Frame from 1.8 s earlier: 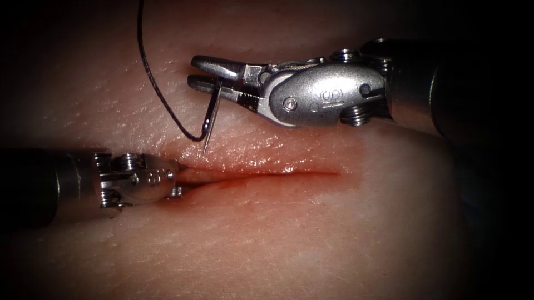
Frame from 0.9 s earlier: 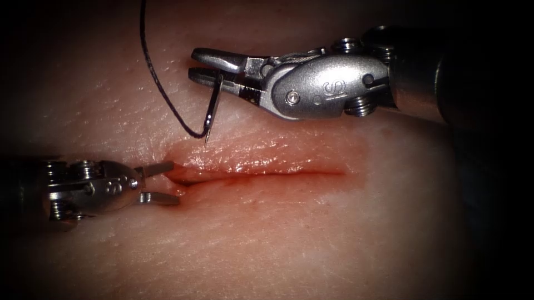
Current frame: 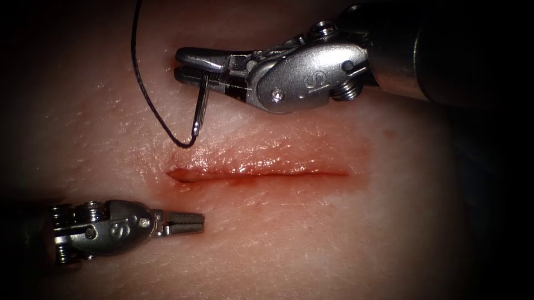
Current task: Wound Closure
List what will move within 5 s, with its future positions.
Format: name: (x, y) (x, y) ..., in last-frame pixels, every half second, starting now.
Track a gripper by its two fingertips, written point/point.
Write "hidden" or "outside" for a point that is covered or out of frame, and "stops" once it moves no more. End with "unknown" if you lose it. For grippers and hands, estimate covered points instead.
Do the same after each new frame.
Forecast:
curved suture needle: (201, 106) (203, 110) (202, 115) (199, 126) (197, 141) (195, 162) (192, 167) (201, 147) (201, 123) (197, 100) (194, 76)
black suture thread: (147, 88) (147, 90) (145, 93) (143, 98) (145, 105) (151, 111) (152, 113) (154, 104) (149, 83) (143, 59) (136, 35)
left gripper: (204, 218)/(204, 227) (215, 224)/(214, 233) (219, 225)/(218, 235) (218, 227)/(217, 237) (214, 229)/(213, 239) (213, 228)/(212, 238) (211, 225)/(211, 236) (210, 221)/(210, 231) (212, 219)/(211, 228) (214, 218)/(213, 228) (216, 217)/(215, 227)
right gripper: (176, 55)/(174, 73) (177, 59)/(176, 77) (176, 63)/(176, 81) (174, 75)/(174, 91) (174, 93)/(173, 108) (171, 113)/(170, 130) (170, 120)/(166, 141) (180, 103)/(176, 122) (179, 83)/(175, 100) (175, 62)/(171, 79) (171, 41)/(166, 58)

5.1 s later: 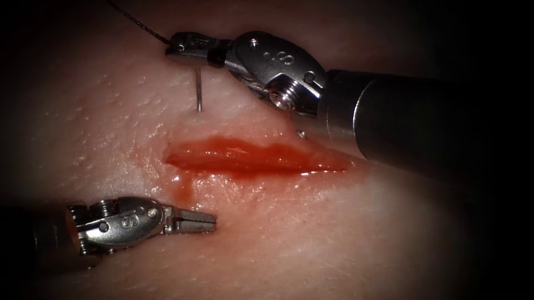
curved suture needle: (194, 73) (195, 66) (193, 73) (189, 114) (191, 140) (196, 145) (197, 135) (198, 125) (195, 122) (191, 162) (191, 163)
black suture thread: (139, 25) (159, 8) (157, 8) (139, 20) (115, 44) (110, 51) (135, 33) (150, 20) (169, 17) (125, 50) (126, 51)
right gripper: (172, 39)/(165, 52) (176, 41)/(166, 54) (174, 59)/(164, 68) (169, 94)/(161, 100) (162, 100)/(152, 115) (162, 83)/(150, 114) (174, 53)/(164, 102) (179, 54)/(175, 69) (183, 54)/(178, 66) (177, 108)/(171, 118) (174, 106)/(168, 121)

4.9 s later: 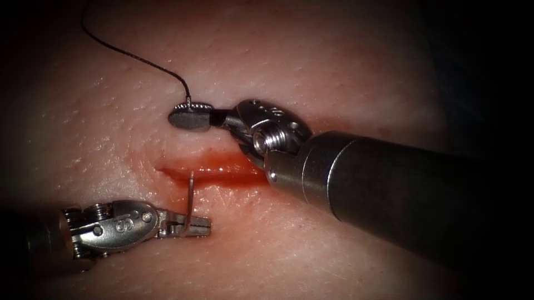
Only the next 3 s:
curved suture needle: (189, 165) (195, 155) (194, 154) (195, 154) (197, 155) stops
black suture thread: (124, 52) (133, 47) (133, 47) (135, 47) (139, 47) stops
left gripper: (210, 222)/(209, 232) (210, 221)/(209, 231) (189, 208)/(193, 236) (173, 194)/(180, 243) (163, 179)/(173, 251) (173, 176)/(181, 247) (196, 182)/(200, 234)
right gripper: (174, 109)/(169, 119) (174, 92)/(164, 130) (193, 81)/(183, 118) (204, 76)/(195, 113) (206, 82)/(198, 120) (207, 84)/(199, 123) (208, 85)/(199, 124)

